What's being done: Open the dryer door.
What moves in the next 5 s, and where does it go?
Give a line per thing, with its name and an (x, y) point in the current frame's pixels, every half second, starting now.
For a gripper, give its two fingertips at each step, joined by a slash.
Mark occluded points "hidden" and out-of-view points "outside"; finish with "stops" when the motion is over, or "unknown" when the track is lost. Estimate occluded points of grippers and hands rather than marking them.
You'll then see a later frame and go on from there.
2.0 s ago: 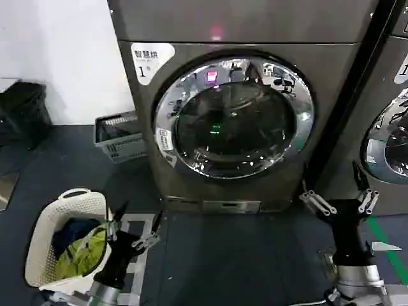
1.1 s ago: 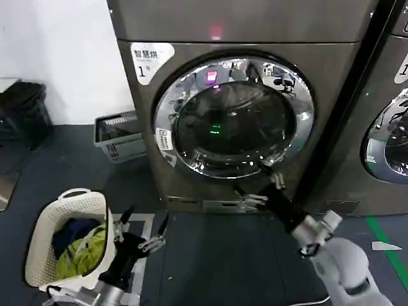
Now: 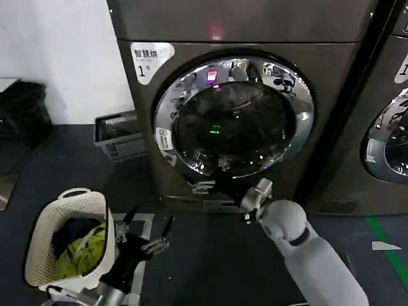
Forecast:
round chrome-rimmed glass dryer door: (234, 118) (234, 118) (234, 118) (234, 118) (234, 118) (234, 117) (233, 116) (231, 116) (229, 118) (228, 119) (229, 124)
right gripper: (182, 175)/(201, 155) (170, 171)/(193, 150) (164, 166)/(188, 147) (159, 162)/(183, 143) (154, 157)/(178, 139) (149, 154)/(175, 135) (146, 152)/(172, 134) (144, 151)/(170, 133) (144, 161)/(169, 138) (145, 173)/(167, 143) (149, 184)/(169, 153)

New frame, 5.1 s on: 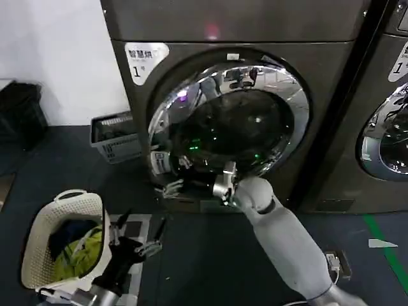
round chrome-rimmed glass dryer door: (229, 126) (231, 133) (234, 138) (237, 142) (240, 146) (245, 154) (249, 159) (252, 163) (257, 167) (269, 175) (295, 189)
left gripper: (131, 208)/(166, 217) (120, 206)/(155, 215) (104, 198)/(138, 205) (101, 187)/(134, 193) (98, 176)/(130, 181) (113, 169)/(143, 178) (135, 162)/(161, 171) (164, 155)/(187, 169) (196, 157)/(217, 181) (223, 162)/(243, 191) (239, 172)/(263, 199)
right gripper: (150, 186)/(170, 155) (157, 201)/(176, 168) (166, 214)/(183, 182) (177, 227)/(186, 192) (188, 240)/(189, 202) (201, 255)/(196, 217) (211, 266)/(202, 229) (222, 274)/(213, 233) (250, 264)/(247, 221) (299, 235)/(310, 198) (354, 212)/(365, 182)

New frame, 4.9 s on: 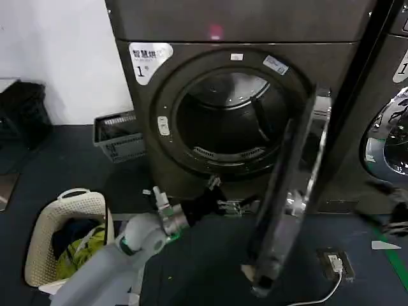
round chrome-rimmed glass dryer door: (291, 188) (314, 195) (334, 195) (354, 195) (372, 193) (378, 187) (381, 183) stops
left gripper: (235, 170)/(259, 196) (256, 181)/(280, 208) (286, 186)/(310, 216) (316, 192)/(340, 224) (340, 195)/(364, 230) (340, 191)/(363, 224) (337, 185)/(359, 216) (329, 175)/(353, 205) (328, 164)/(357, 196) (330, 152)/(369, 188) (335, 140)/(382, 181)

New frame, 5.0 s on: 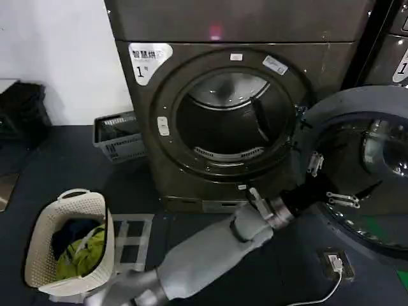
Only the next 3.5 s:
left gripper: (335, 140)/(382, 181) (285, 138)/(321, 180) (244, 155)/(268, 190) (187, 171)/(202, 204) (138, 175)/(145, 212) (97, 184)/(98, 216) (70, 187)/(68, 217) (61, 189)/(57, 218)

